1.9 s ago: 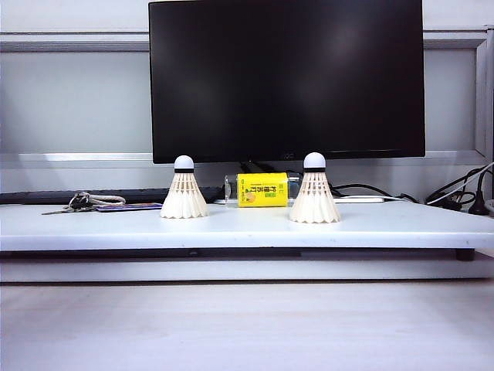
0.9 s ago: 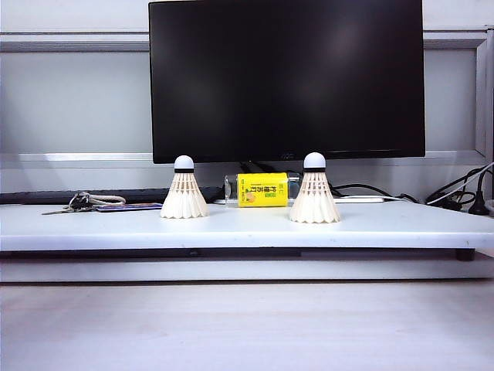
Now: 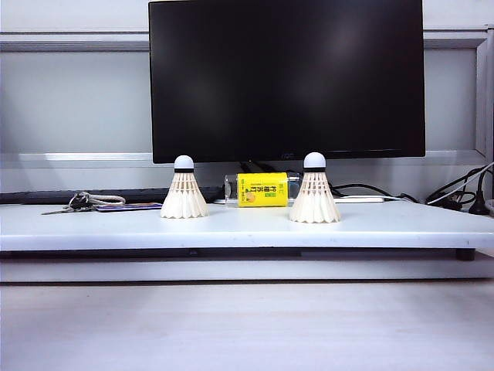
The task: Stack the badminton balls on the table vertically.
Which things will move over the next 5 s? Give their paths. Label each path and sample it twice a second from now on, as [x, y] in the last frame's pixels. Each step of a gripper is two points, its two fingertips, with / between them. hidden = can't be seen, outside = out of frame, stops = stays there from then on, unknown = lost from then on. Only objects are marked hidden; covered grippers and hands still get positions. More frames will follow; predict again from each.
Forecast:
robot's left gripper: outside outside [27, 26]/[45, 11] [161, 122]/[179, 121] [187, 142]/[206, 141] [179, 149]/[217, 143] [179, 150]/[217, 144] [182, 168]/[222, 161] [183, 165]/[223, 157] [186, 165]/[220, 158] [190, 164]/[215, 159]

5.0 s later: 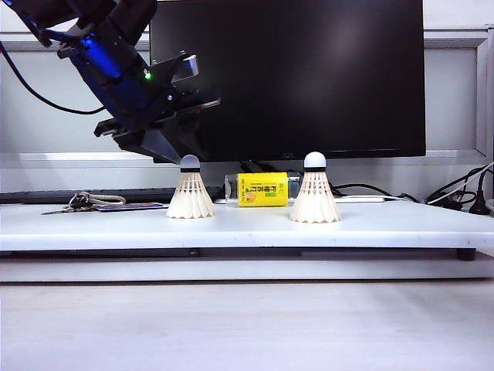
white feather shuttlecock: [191, 189] [191, 189] [191, 189] [191, 189] [191, 189] [191, 189] [191, 189] [195, 189] [196, 189] [204, 174] [268, 126]
robot's left gripper: [190, 164]/[216, 159] [191, 164]/[215, 159] [192, 163]/[214, 159] [199, 143]/[215, 140] [187, 152]/[222, 145] [187, 168]/[224, 163] [188, 177]/[224, 173] [197, 172]/[219, 169] [201, 170]/[215, 168] [205, 165]/[219, 163] [263, 100]/[275, 93]

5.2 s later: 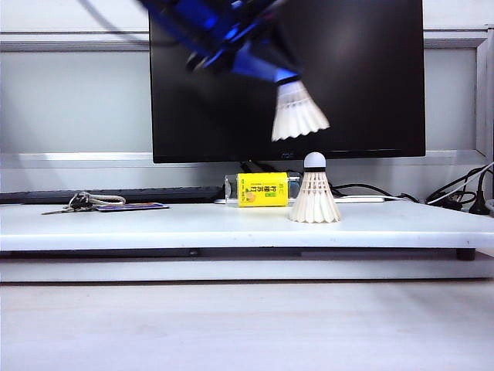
white feather shuttlecock: [296, 107] [299, 113] [323, 125] [315, 136] [316, 165] [316, 169] stops
robot's left gripper: [292, 82]/[306, 75] [305, 84]/[320, 81] [327, 92]/[343, 89] [327, 105]/[343, 105] [329, 135]/[346, 136] [327, 142]/[346, 144] [302, 141]/[345, 145] [266, 42]/[312, 37] outside outside outside

